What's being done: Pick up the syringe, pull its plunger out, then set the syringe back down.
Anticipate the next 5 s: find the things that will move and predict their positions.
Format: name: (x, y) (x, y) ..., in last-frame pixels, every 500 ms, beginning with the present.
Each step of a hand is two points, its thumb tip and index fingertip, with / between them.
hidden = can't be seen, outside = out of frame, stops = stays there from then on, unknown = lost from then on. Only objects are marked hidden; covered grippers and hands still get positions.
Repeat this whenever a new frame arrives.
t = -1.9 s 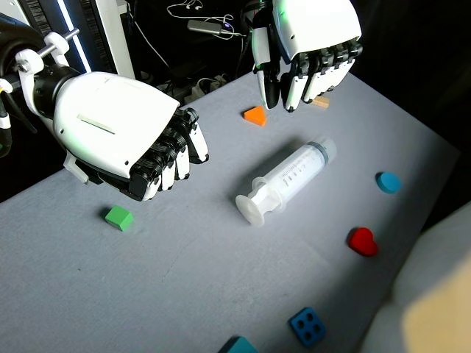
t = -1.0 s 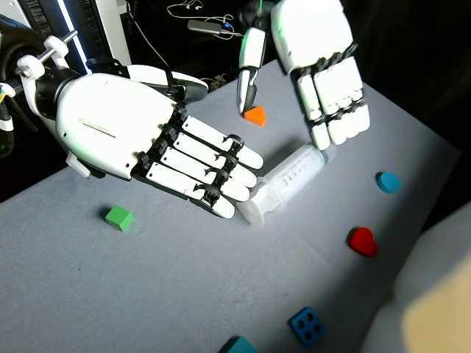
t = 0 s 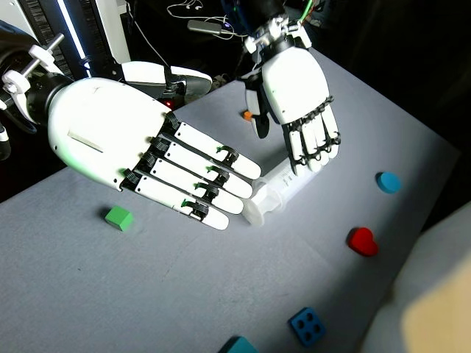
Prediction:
large translucent plastic syringe: (287, 180) (287, 180) (287, 180) (287, 180) (290, 182) (290, 182) (291, 182) (289, 180) (284, 179) (296, 177) (309, 170)
left robot hand: (211, 83)/(261, 174) (211, 83)/(261, 174) (211, 83)/(261, 174) (212, 82)/(260, 173) (212, 82)/(260, 173) (212, 82)/(260, 173) (212, 82)/(260, 173) (213, 84)/(260, 173) (220, 81)/(258, 196) (204, 107)/(257, 188) (203, 129)/(261, 194)
right robot hand: (262, 138)/(300, 175) (255, 154)/(297, 191) (260, 165)/(303, 196) (263, 175)/(306, 207) (263, 179)/(305, 217) (263, 180)/(305, 219) (264, 180)/(305, 220) (266, 178)/(298, 210) (259, 177)/(290, 211) (266, 173)/(302, 212) (276, 166)/(315, 207)

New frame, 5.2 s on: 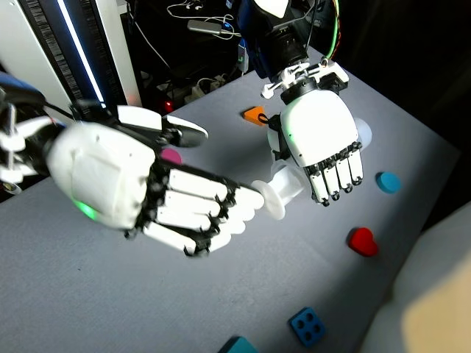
large translucent plastic syringe: (314, 166) (316, 163) (318, 160) (317, 159) (320, 157) (319, 156) (317, 157) (306, 162) (298, 167) (291, 173) (284, 178)
left robot hand: (208, 137)/(263, 201) (228, 148)/(282, 208) (248, 160)/(300, 215) (269, 161)/(322, 211) (278, 168)/(332, 213) (281, 167)/(326, 199) (281, 165)/(315, 188) (267, 169)/(301, 191) (252, 177)/(286, 200) (238, 185)/(273, 210) (224, 193)/(259, 220)
right robot hand: (280, 162)/(322, 203) (282, 158)/(323, 201) (284, 155)/(325, 199) (284, 154)/(325, 199) (286, 152)/(327, 196) (286, 152)/(328, 195) (285, 152)/(327, 195) (277, 154)/(318, 199) (275, 156)/(315, 201) stops

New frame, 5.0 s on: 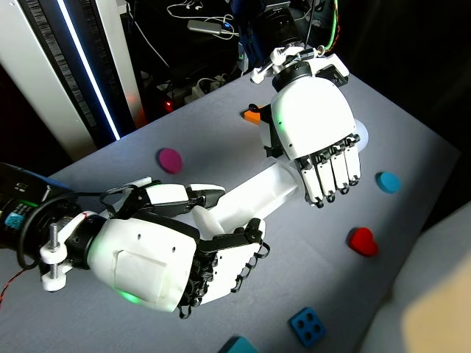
large translucent plastic syringe: (284, 178) (281, 180) (280, 180) (280, 180) (284, 176) (280, 177) (270, 180) (266, 185) (263, 192) (263, 192) (257, 199)
left robot hand: (224, 193)/(259, 220) (219, 197)/(254, 224) (216, 199)/(250, 226) (216, 199)/(250, 226) (219, 190)/(274, 249) (212, 158)/(281, 251) (195, 112)/(267, 226) (171, 107)/(253, 182) (157, 150)/(218, 228) (158, 147)/(218, 228) (161, 148)/(218, 237)
right robot hand: (275, 157)/(316, 204) (277, 157)/(318, 203) (278, 156)/(319, 202) (278, 156)/(319, 202) (278, 153)/(318, 196) (272, 155)/(309, 196) (261, 160)/(294, 200) (257, 166)/(289, 204) (251, 172)/(282, 210) (251, 173)/(282, 211) (243, 182)/(284, 219)

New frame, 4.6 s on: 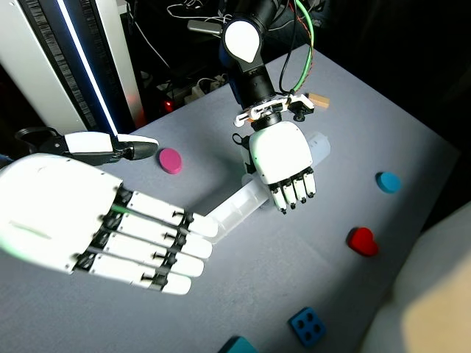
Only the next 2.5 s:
large translucent plastic syringe: (263, 192) (256, 201) (250, 208) stops
left robot hand: (158, 146)/(218, 228) (161, 148)/(218, 239) (164, 150)/(217, 249) (163, 154)/(216, 253) (162, 157)/(214, 257) (161, 160)/(213, 260)
right robot hand: (251, 173)/(282, 211) (241, 185)/(284, 221) (234, 193)/(289, 229) (238, 189)/(301, 225) (243, 184)/(314, 221) (247, 180)/(324, 218)

